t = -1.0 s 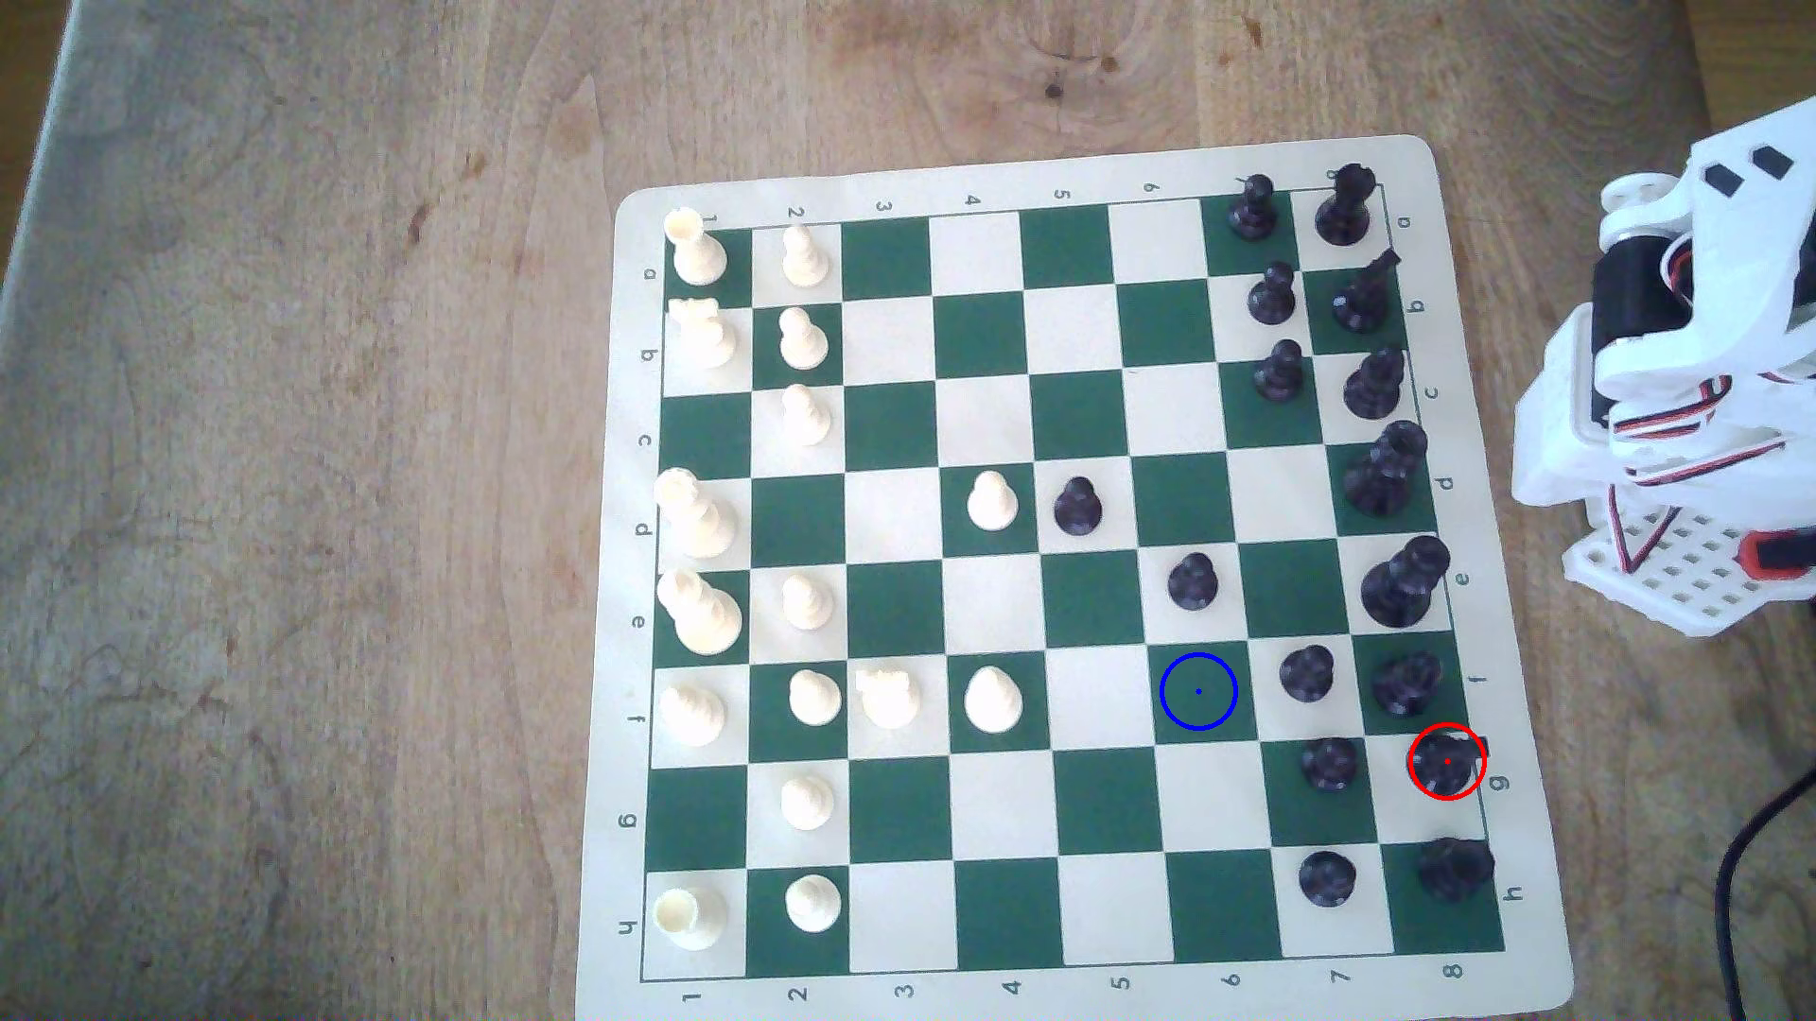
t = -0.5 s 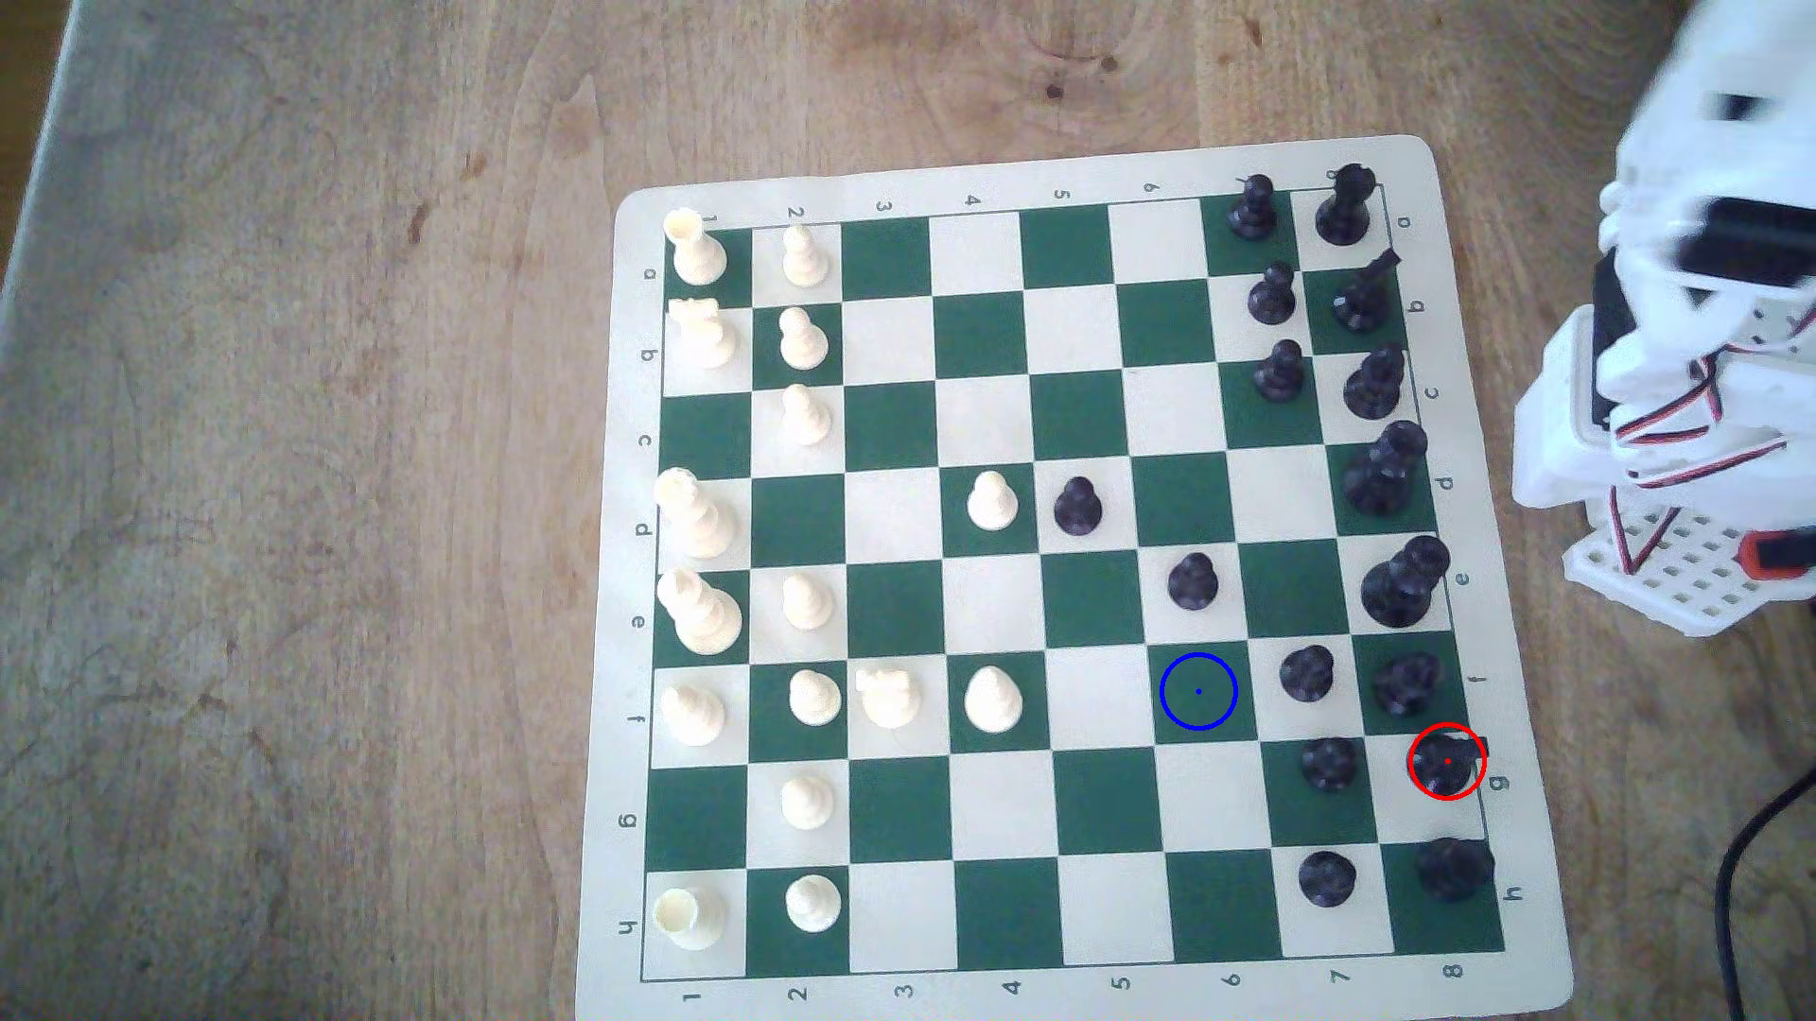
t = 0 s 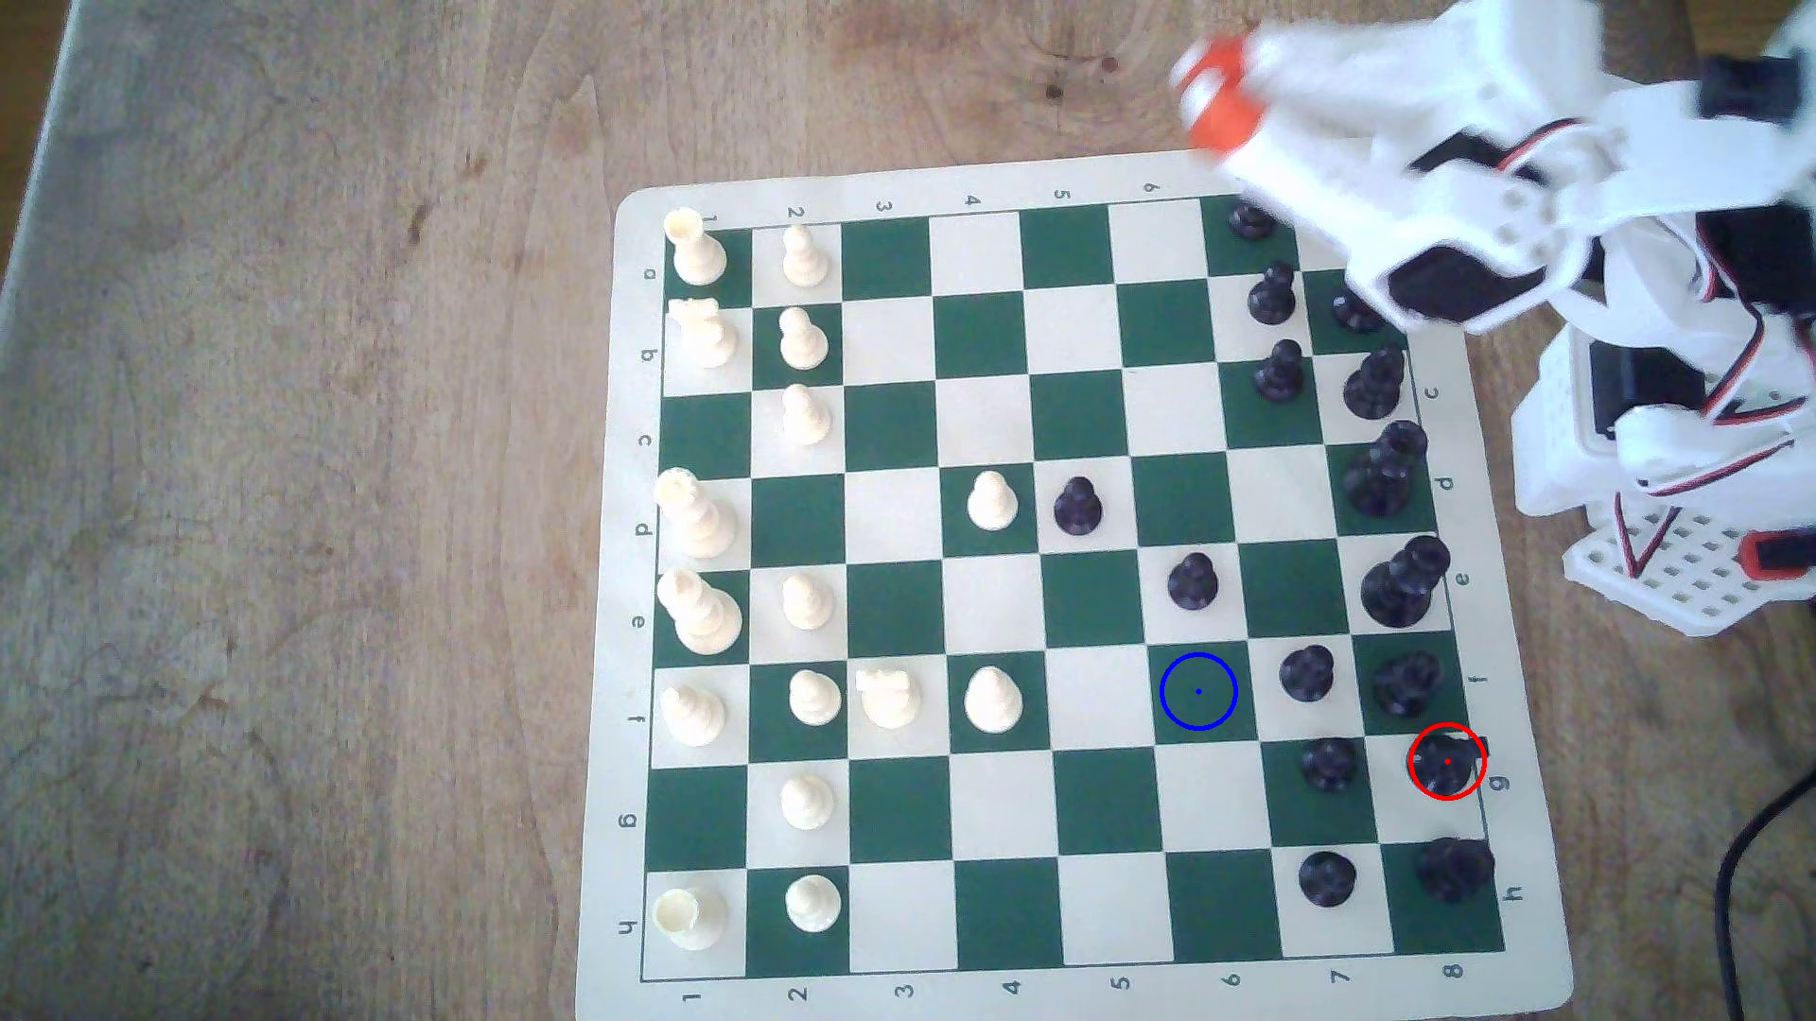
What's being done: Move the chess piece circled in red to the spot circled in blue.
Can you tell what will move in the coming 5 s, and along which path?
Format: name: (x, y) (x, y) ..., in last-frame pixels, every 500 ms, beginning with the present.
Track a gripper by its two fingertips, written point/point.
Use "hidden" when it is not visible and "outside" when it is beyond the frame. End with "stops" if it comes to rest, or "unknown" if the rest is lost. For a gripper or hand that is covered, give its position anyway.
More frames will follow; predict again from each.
black knight chess piece: (1447, 763) (1447, 763) (1447, 763) (1447, 763) (1447, 763) (1447, 763) (1447, 763) hidden hidden (1402, 780) (1252, 716)
gripper: (1201, 159)/(1201, 159) (1291, 491)/(1291, 490) (1389, 618)/(1389, 617) (1495, 724)/(1494, 723) (1481, 792)/(1464, 759) (1480, 786)/(1461, 751) (1452, 785)/(1435, 752) (1453, 790)/(1440, 765) (1466, 796)/(1461, 789) (1474, 796)/(1470, 788) (1254, 751)/(1252, 743)

